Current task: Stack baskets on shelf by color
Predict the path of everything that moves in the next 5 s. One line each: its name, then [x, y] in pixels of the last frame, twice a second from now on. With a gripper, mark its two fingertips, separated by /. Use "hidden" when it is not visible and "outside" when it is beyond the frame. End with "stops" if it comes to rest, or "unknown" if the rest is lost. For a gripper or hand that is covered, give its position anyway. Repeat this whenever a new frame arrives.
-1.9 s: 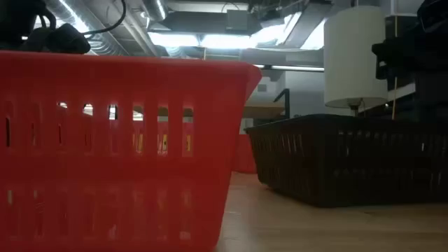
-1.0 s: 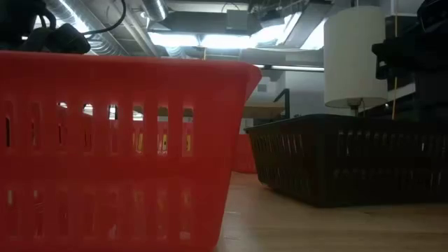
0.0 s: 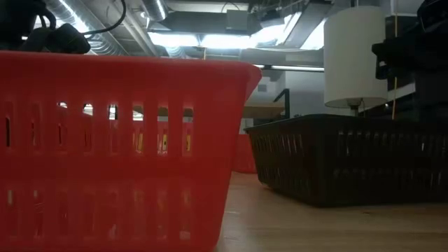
robot's left gripper: [119, 92]/[116, 88] [119, 92]/[116, 88] [119, 92]/[117, 88] [119, 91]/[117, 87] [122, 83]/[119, 79] stops
robot's right gripper: [384, 43]/[374, 48] [384, 43]/[374, 48] [391, 38]/[380, 43] [381, 1]/[372, 9] outside outside/[401, 1] outside outside outside outside outside

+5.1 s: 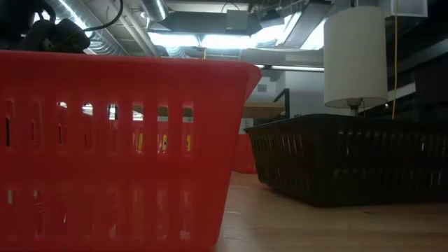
yellow plastic basket: hidden hidden [447, 63] hidden [246, 35] [256, 68] [260, 86] [257, 88] stops
robot's left gripper: [121, 84]/[119, 80] [121, 84]/[119, 80] [121, 84]/[119, 80] [121, 87]/[118, 82] [121, 87]/[118, 83] [120, 89]/[118, 85] [120, 89]/[118, 85] [120, 89]/[118, 85] [120, 89]/[118, 85] [122, 80]/[120, 76] [120, 39]/[116, 30]
robot's right gripper: outside outside outside outside [240, 23]/[240, 23] [263, 84]/[263, 84] [259, 85]/[259, 85] [251, 83]/[252, 83] [241, 60]/[243, 61] [271, 12]/[273, 18] [334, 28]/[337, 30]

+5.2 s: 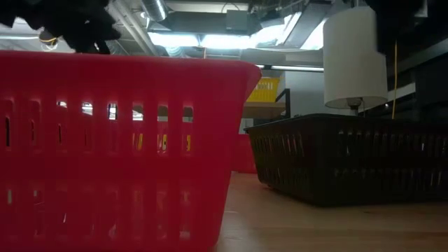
robot's left gripper: [120, 34]/[115, 23] [65, 32]/[58, 18] [54, 101]/[45, 94] [46, 131]/[39, 127] [37, 149]/[36, 148] outside [154, 65]/[154, 65] [149, 83]/[149, 83] [149, 92]/[147, 91] [151, 74]/[150, 73] [130, 40]/[129, 35]
robot's right gripper: [385, 54]/[390, 55] [401, 115]/[405, 117] [395, 119]/[399, 120] [395, 119]/[399, 120] [395, 119]/[399, 120] [391, 118]/[395, 120] [390, 117]/[394, 119] [389, 117]/[393, 119] [388, 116]/[393, 119] [388, 117]/[393, 119] [392, 117]/[396, 120]

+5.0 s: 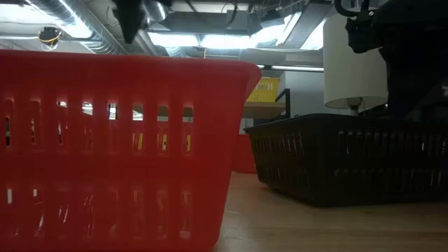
red plastic basket: [203, 149] [203, 149] [203, 149] [203, 149] [203, 149] [203, 149] [203, 149] [203, 149] [214, 143] [198, 73] [184, 22]
robot's left gripper: [130, 40]/[129, 35] [142, 11]/[138, 3] [157, 76]/[153, 71] [150, 72]/[144, 68] [120, 55]/[112, 52] [121, 13]/[114, 9] [117, 45]/[111, 44] [106, 70]/[100, 68] [98, 91]/[92, 90] [104, 86]/[98, 86] [100, 78]/[93, 78]
robot's right gripper: [392, 117]/[396, 120] [391, 117]/[394, 119] [394, 113]/[397, 117] [392, 98]/[388, 105] [286, 75]/[287, 82] [268, 93]/[269, 94] [270, 114]/[272, 114] [266, 147]/[267, 145] [268, 147]/[269, 147] [239, 49]/[239, 49] [196, 26]/[196, 26]

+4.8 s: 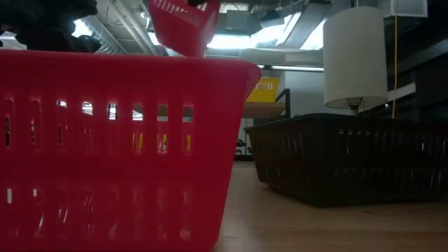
black plastic basket: hidden hidden hidden hidden hidden hidden hidden hidden hidden [251, 153] [207, 152]
robot's left gripper: [101, 81]/[95, 81] [103, 56]/[97, 55] [108, 45]/[102, 43] [107, 46]/[102, 44] [106, 46]/[101, 44] [106, 46]/[100, 44] [112, 39]/[107, 35] [125, 11]/[119, 3] [132, 8]/outside [135, 16]/[130, 9] [137, 12]/[132, 5]
robot's right gripper: [190, 5]/[190, 5] [208, 64]/[208, 64] [210, 79]/[210, 79] [208, 81]/[209, 81] [205, 72]/[206, 72] [231, 54]/[232, 55] [318, 51]/[316, 55] [367, 125]/[366, 124] [213, 105]/[214, 108] [283, 104]/[283, 104] [238, 127]/[238, 127]

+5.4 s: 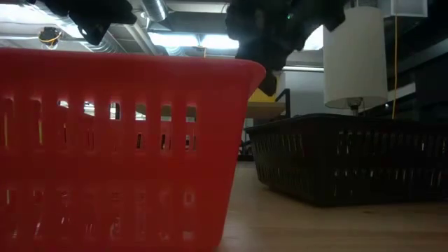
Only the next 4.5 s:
black plastic basket: [171, 150] [171, 150] [171, 150] [171, 150] [171, 150] [171, 150] [169, 138] [164, 103] [158, 58] [157, 55]
robot's left gripper: [137, 14]/[133, 5] outside [160, 35]/[157, 20] [175, 23]/[173, 3] [149, 86]/[154, 75] [133, 149]/[140, 145] [148, 147]/[149, 147] [179, 13]/[179, 13] [149, 22]/[149, 22] [152, 62]/[152, 62]
robot's right gripper: [219, 91]/[220, 91] [292, 52]/[292, 52] [340, 27]/[340, 28] outside outside outside/[333, 11] [351, 4]/[337, 21] stops

